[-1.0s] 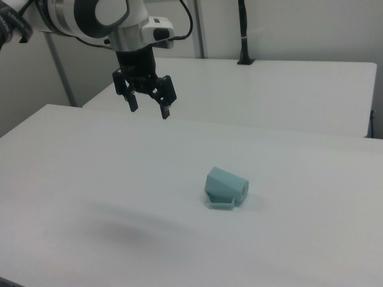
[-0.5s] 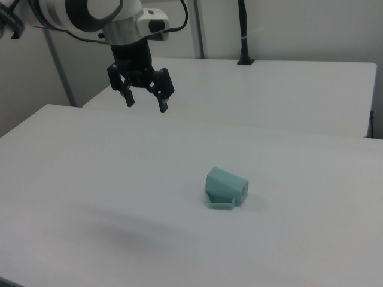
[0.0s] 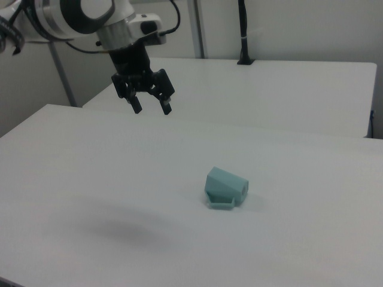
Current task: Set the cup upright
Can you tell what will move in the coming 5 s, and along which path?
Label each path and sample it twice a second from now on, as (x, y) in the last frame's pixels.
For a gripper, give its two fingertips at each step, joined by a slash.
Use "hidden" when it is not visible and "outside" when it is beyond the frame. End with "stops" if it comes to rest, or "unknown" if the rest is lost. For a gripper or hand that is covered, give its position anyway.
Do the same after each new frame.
teal mug: (226, 188) (226, 188) (226, 188) (226, 188) (226, 188) (227, 188) (226, 187) (225, 185) (224, 183) (201, 166) (177, 149)
gripper: (167, 110)/(140, 110) (171, 120)/(155, 131) (178, 138)/(167, 155) (205, 159)/(195, 175) (214, 158)/(204, 174) (223, 163)/(214, 178) (227, 173)/(221, 182) (231, 175)/(230, 178) (230, 173)/(229, 175) (223, 148)/(222, 149) (187, 146)/(185, 146)

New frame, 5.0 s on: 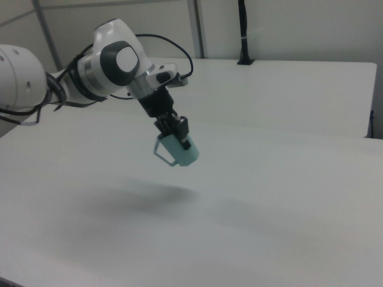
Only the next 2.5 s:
teal mug: (178, 149) (162, 161) (145, 174) (145, 176) stops
gripper: (189, 146)/(187, 146) (158, 159)/(156, 158) (156, 178)/(154, 176) (157, 184)/(155, 183) (161, 184)/(151, 176) (159, 143)/(141, 130)

